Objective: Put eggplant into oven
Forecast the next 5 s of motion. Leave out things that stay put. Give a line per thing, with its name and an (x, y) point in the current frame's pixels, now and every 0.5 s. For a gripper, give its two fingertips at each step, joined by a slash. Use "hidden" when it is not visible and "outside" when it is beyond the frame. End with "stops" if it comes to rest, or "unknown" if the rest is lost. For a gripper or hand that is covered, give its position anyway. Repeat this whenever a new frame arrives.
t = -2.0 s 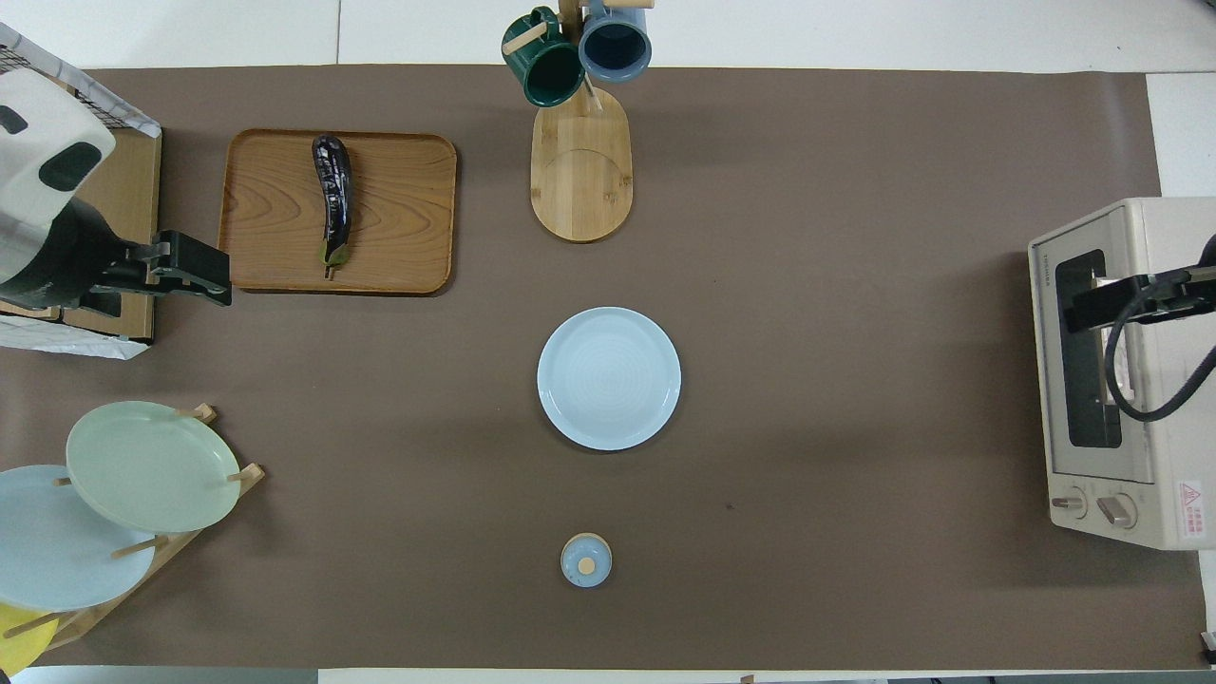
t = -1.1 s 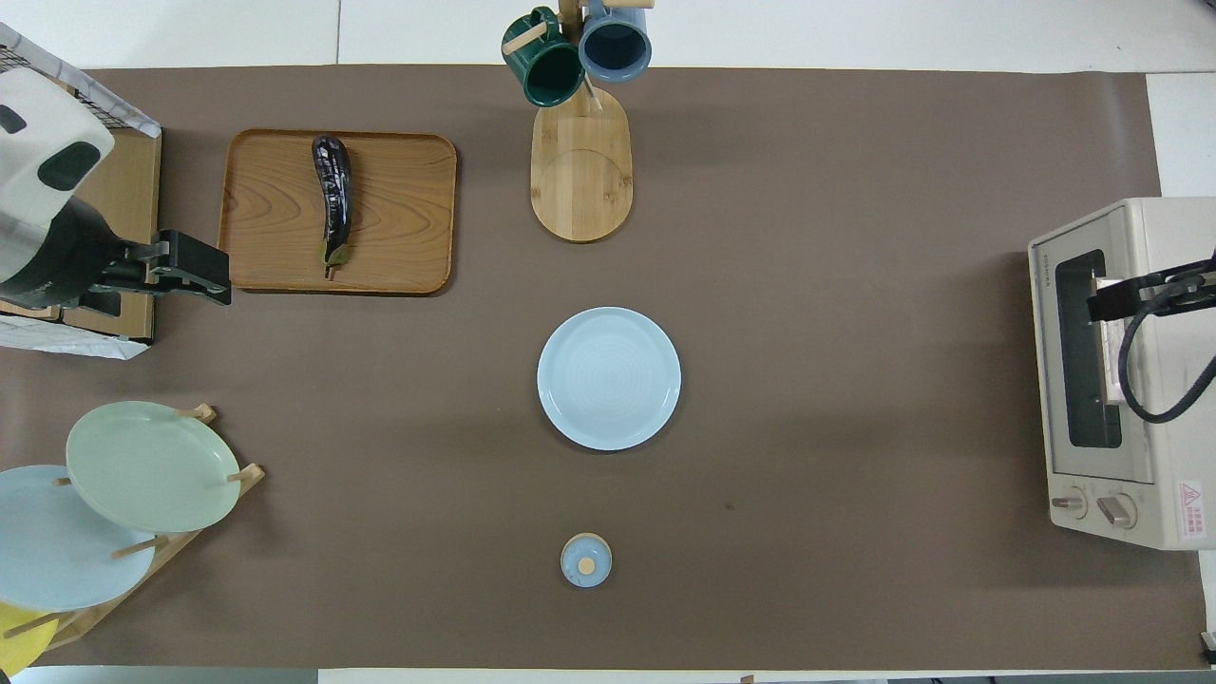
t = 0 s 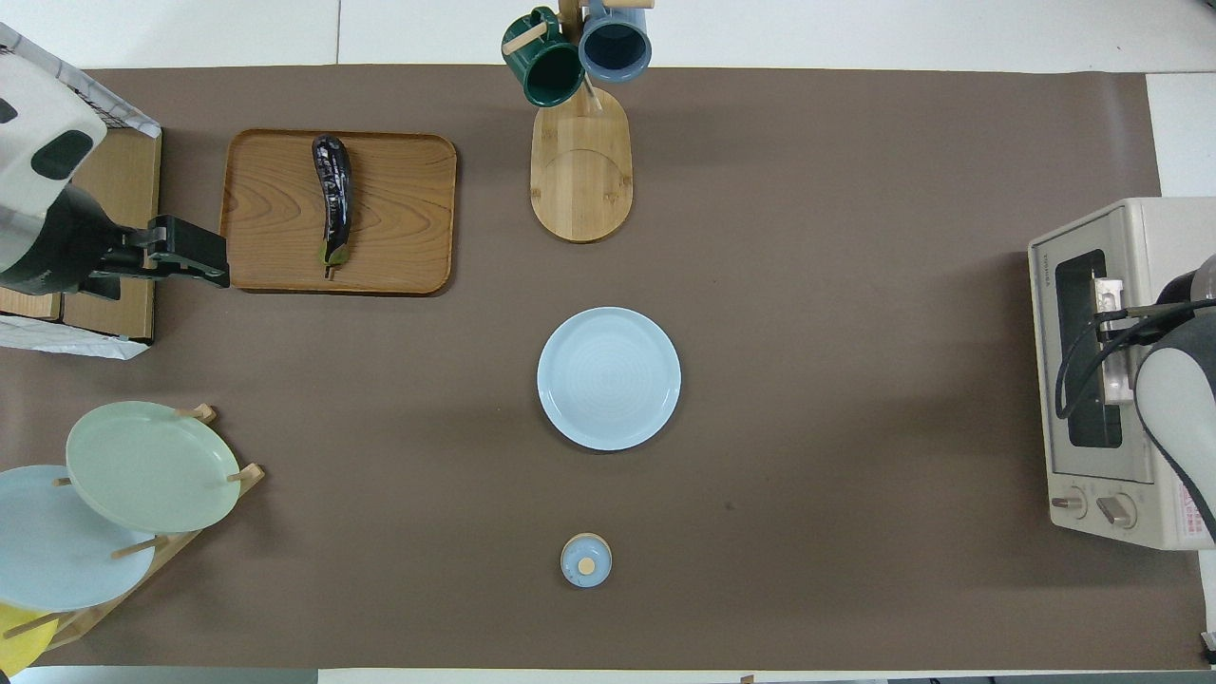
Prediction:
dark purple eggplant: (334, 203) (334, 203) (334, 203) (334, 203) (334, 203) (332, 199) (322, 185) (411, 250) (565, 346) (607, 371) (620, 374)
oven door with glass window: (1091, 348) (1045, 348) (1009, 351) (992, 354) stops
robot's left gripper: (216, 272)/(113, 285) (235, 252)/(137, 264) (313, 215)/(238, 222) (349, 186)/(285, 188) (360, 190)/(300, 187) (357, 201)/(331, 199) (341, 185)/(318, 184) (411, 237)/(384, 240) (581, 328)/(555, 330) (618, 358)/(594, 359) (625, 354)/(575, 357)
robot's right gripper: (1119, 337)/(1118, 337) (1032, 338)/(1031, 338) (950, 340)/(950, 340) (919, 345)/(918, 345) (893, 348)/(892, 348) (855, 338)/(855, 338) (964, 320)/(935, 318) (1062, 318)/(975, 318) (1121, 315)/(1015, 315) (1118, 314)/(1013, 316) (1111, 314)/(1007, 317)

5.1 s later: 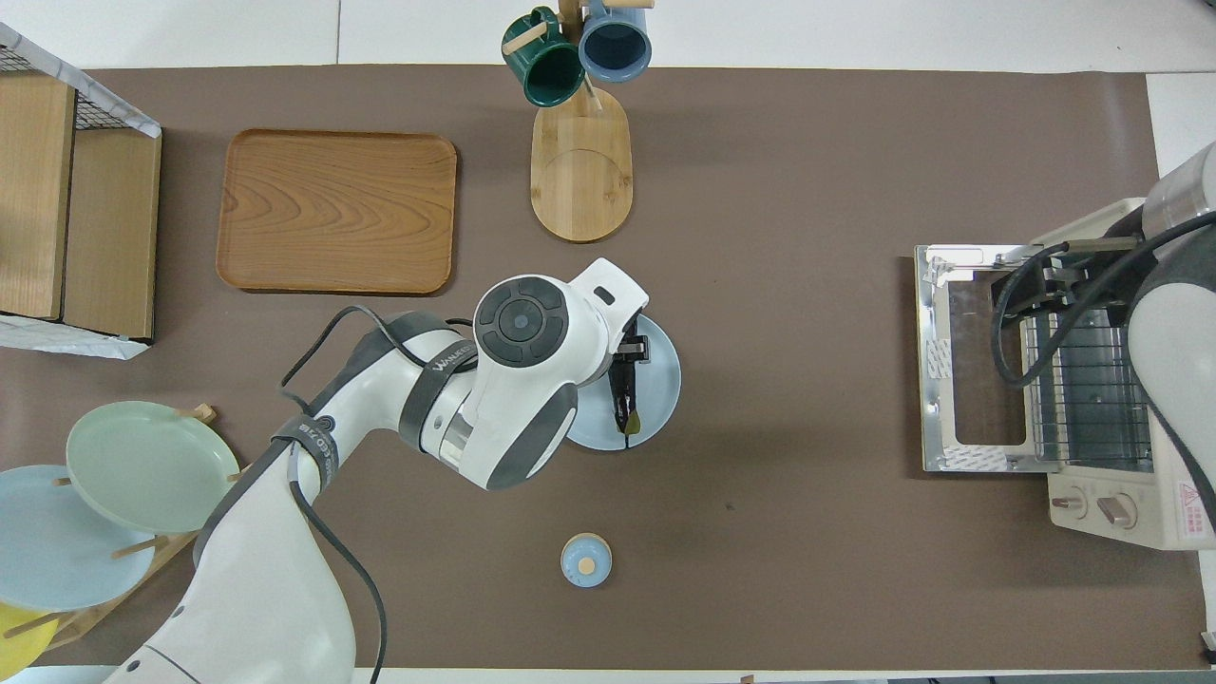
dark purple eggplant: (621, 374) (619, 374) hidden (619, 374) (619, 374) (619, 374) (635, 380) (779, 327) hidden hidden hidden
light blue plate: (608, 378) (608, 378) (608, 378) (608, 378) (608, 378) (608, 378) (620, 383) (744, 337) (986, 319) (1125, 336) hidden
robot's left gripper: (625, 350)/(569, 355) (484, 275)/(406, 294) (263, 261)/(172, 271) (235, 328)/(134, 334) (228, 328)/(126, 335) (225, 319)/(122, 326) (226, 318)/(124, 326) (226, 318)/(125, 326) (225, 318)/(123, 326) (211, 315)/(109, 325) (211, 315)/(109, 325)
robot's right gripper: (1110, 314)/(1006, 317) (1018, 296)/(919, 307) (731, 314)/(646, 320) (579, 359)/(507, 360) (575, 375)/(527, 376) (572, 382)/(533, 384) (555, 391)/(550, 391) (642, 335)/(640, 336) (859, 324)/(857, 324) (962, 350)/(960, 350) (1035, 349)/(1033, 349)

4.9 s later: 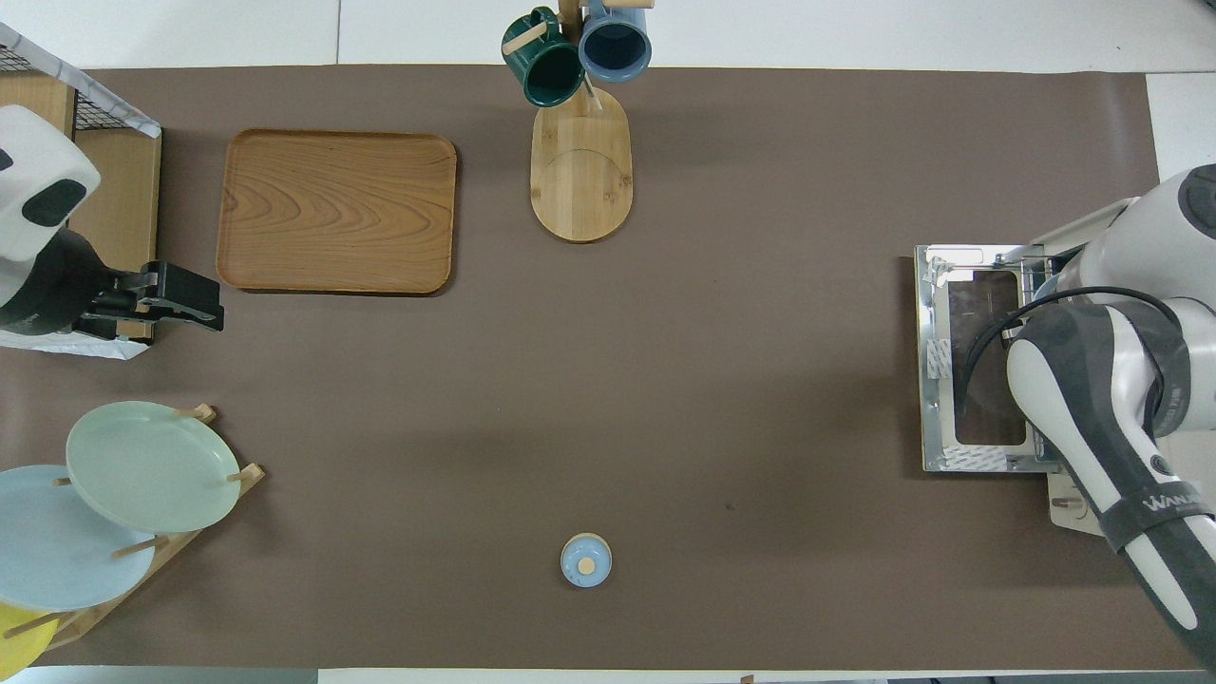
light blue plate: hidden (1096, 352) (1091, 357) hidden (1089, 357) (1089, 357) (1092, 357) (1113, 357) (1143, 356) (1153, 355) (1153, 355)
oven door with glass window: (984, 357) (984, 357) (984, 357) (984, 357) (984, 357) (984, 357) (986, 356) (1009, 353) (1069, 349) (1091, 348) (1091, 348)
robot's right gripper: (1034, 347)/(1032, 347) (1024, 361)/(1022, 361) (1027, 363)/(1005, 366) (980, 334)/(962, 336) (882, 350)/(881, 350) (898, 354)/(898, 354) (912, 355)/(911, 355) (970, 331)/(970, 331) (1113, 318)/(1112, 318) (1142, 318)/(1138, 319) (1160, 320)/(1102, 326)

